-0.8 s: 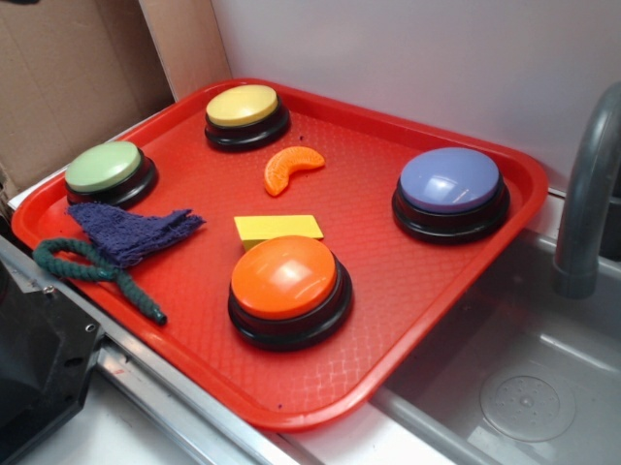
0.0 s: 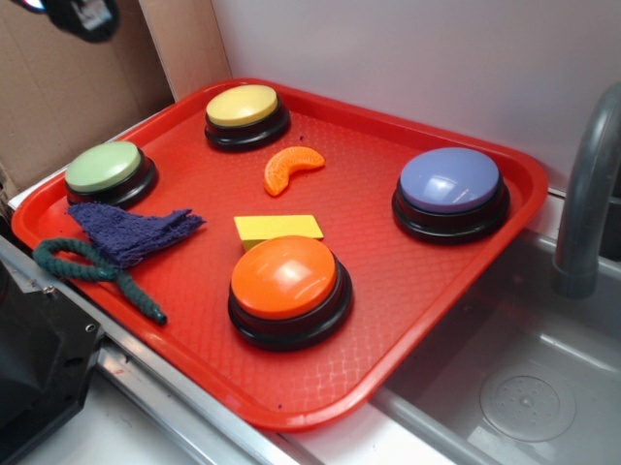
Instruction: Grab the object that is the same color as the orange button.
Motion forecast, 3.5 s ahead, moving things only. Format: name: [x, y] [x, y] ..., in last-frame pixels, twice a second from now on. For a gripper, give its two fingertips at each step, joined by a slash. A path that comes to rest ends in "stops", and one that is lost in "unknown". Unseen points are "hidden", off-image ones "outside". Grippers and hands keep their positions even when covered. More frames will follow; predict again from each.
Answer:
toy orange slice: [292, 168] [292, 168] [292, 168] [292, 168] [292, 168] [293, 167] [293, 167] [276, 134]
robot's right gripper: [54, 11]/[100, 30] [195, 76]/[228, 102] [261, 127]/[291, 161] [285, 145]/[312, 179] [291, 145]/[318, 178] [299, 152]/[314, 171] [296, 155]/[311, 172] [286, 132]/[305, 145]

